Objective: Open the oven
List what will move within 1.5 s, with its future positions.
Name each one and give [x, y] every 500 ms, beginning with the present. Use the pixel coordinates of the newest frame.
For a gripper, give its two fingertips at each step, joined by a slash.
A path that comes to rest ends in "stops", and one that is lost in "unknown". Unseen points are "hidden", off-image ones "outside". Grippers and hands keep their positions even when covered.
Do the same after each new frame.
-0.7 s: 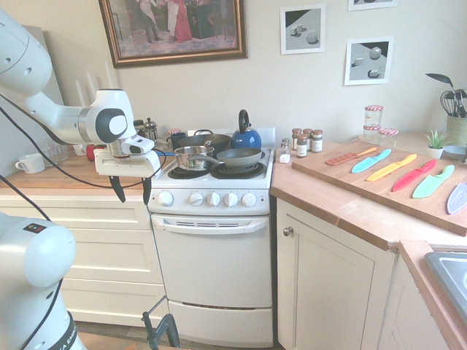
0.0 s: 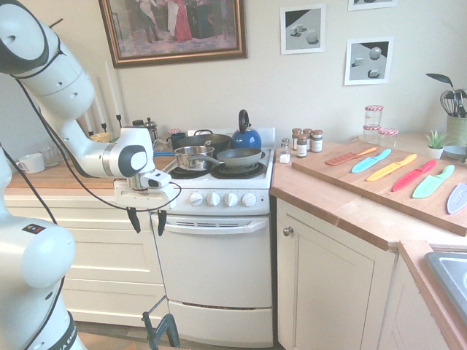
robot gripper: [139, 233]/[160, 236] [166, 235]/[185, 236] [176, 224]/[195, 225] [180, 227]/[200, 227]

